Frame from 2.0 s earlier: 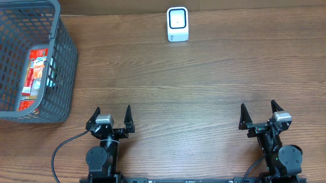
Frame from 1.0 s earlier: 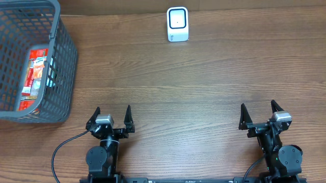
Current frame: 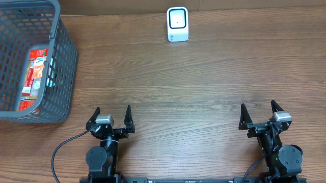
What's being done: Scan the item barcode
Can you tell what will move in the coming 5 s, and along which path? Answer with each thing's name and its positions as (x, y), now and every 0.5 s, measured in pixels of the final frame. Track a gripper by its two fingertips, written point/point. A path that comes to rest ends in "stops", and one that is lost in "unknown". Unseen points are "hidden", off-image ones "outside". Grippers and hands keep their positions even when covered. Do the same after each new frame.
robot's left gripper: (101, 108)/(127, 107) (101, 108)/(127, 107) (101, 108)/(127, 107) (100, 108)/(126, 107) (101, 109)/(127, 108) (92, 113)/(121, 112) (101, 87)/(131, 86) (87, 51)/(116, 47) (7, 58)/(38, 43) outside/(21, 61) (32, 77)/(52, 67)

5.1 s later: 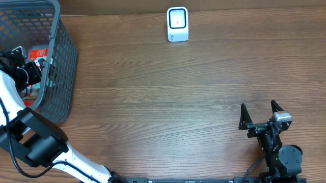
teal wipes packet: (43, 75) (43, 74) (43, 73) (43, 73) (43, 72) (43, 71) (43, 70) (44, 65) (44, 65) (28, 50) (20, 37)
green-lidded jar: hidden hidden hidden hidden hidden hidden hidden hidden hidden (37, 52) (34, 38)
small orange packet: (40, 68) (40, 67) (40, 66) (40, 65) (40, 65) (41, 64) (41, 63) (41, 62) (41, 61) (24, 46) (15, 31)
robot's left gripper: (34, 78)/(53, 68) (41, 82)/(59, 72) (43, 81)/(57, 73) (47, 77)/(54, 73) (40, 78)/(57, 69) (41, 69)/(60, 61) (40, 70)/(61, 63) (46, 69)/(58, 65) (46, 69)/(57, 65) (27, 54)/(39, 49) (8, 42)/(22, 34)

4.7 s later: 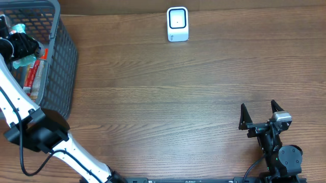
teal wipes packet: (22, 46) (18, 31) (92, 43) (159, 59) (189, 86) (190, 92) (190, 99) (191, 103) (191, 102) (191, 102) (183, 99)
green-lidded jar: (35, 48) (33, 31) hidden hidden hidden hidden hidden hidden hidden hidden hidden
small orange packet: (18, 41) (12, 24) (91, 37) (153, 46) hidden hidden hidden hidden (189, 98) hidden hidden
robot's left gripper: (21, 50)/(33, 44) (15, 34)/(31, 26) (89, 40)/(106, 38) (156, 61)/(171, 62) (182, 88)/(195, 90) (180, 99)/(193, 100) (182, 102)/(199, 104) (181, 98)/(205, 102) (181, 100)/(201, 103) (183, 96)/(202, 99) (186, 97)/(195, 99)

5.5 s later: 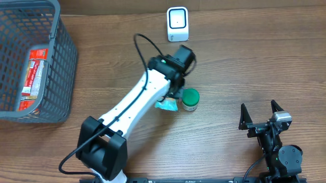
teal wipes packet: (171, 95) (174, 95) (184, 99) (182, 103) (181, 105) stops
green-lidded jar: (190, 99) (190, 99) (200, 101) (202, 102) stops
small orange packet: (172, 91) hidden hidden hidden (181, 103) (179, 105) (179, 107) (179, 107) (178, 107) (174, 104) (166, 99)
robot's left gripper: (163, 91)/(173, 93) (169, 93)/(174, 93) (180, 98)/(187, 98) (179, 101)/(185, 101) (173, 104)/(188, 103) (171, 105)/(184, 105) (169, 103)/(182, 103) (170, 104)/(184, 104) (171, 104)/(187, 105) (171, 108)/(179, 108) (162, 99)/(168, 99)

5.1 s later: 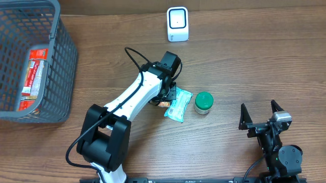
teal wipes packet: (178, 104) (184, 107) (188, 108) stops
small orange packet: (165, 98) (170, 102) (173, 104) stops
spaghetti pack with orange-red ends: (34, 81) (34, 81) (34, 81) (34, 81) (34, 81) (34, 81) (34, 81) (34, 81) (34, 81) (32, 78) (29, 67)
red stick sachet: (31, 78) (31, 78) (31, 78) (31, 78) (31, 78) (31, 78) (31, 78) (31, 78) (31, 78) (26, 74) (22, 61)
robot's left gripper: (162, 98)/(167, 98) (165, 102)/(171, 102) (171, 106)/(181, 106) (163, 95)/(180, 96) (106, 41)/(130, 38) (14, 43)/(45, 31) outside/(18, 51) (17, 74)/(40, 68) (26, 87)/(46, 81) (33, 81)/(35, 81) (35, 73)/(36, 73)

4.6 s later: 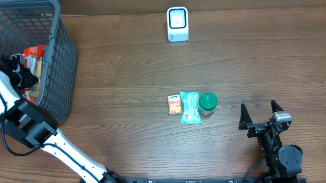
spaghetti pack with orange-red ends: (32, 78) (29, 65) (39, 41) (92, 53) (143, 86) (153, 100) (153, 104) stops
red stick sachet: (24, 73) (21, 58) (28, 37) (83, 47) (139, 80) (152, 94) (153, 97) stops
robot's left gripper: (33, 81)/(34, 80) (30, 65)/(31, 65) (9, 19)/(11, 18) (98, 48)/(100, 48) (149, 91)/(151, 90) (153, 100)/(155, 100) (143, 106)/(162, 102) (141, 96)/(165, 93) (107, 90)/(132, 87) (97, 89)/(122, 85) (96, 88)/(121, 84)

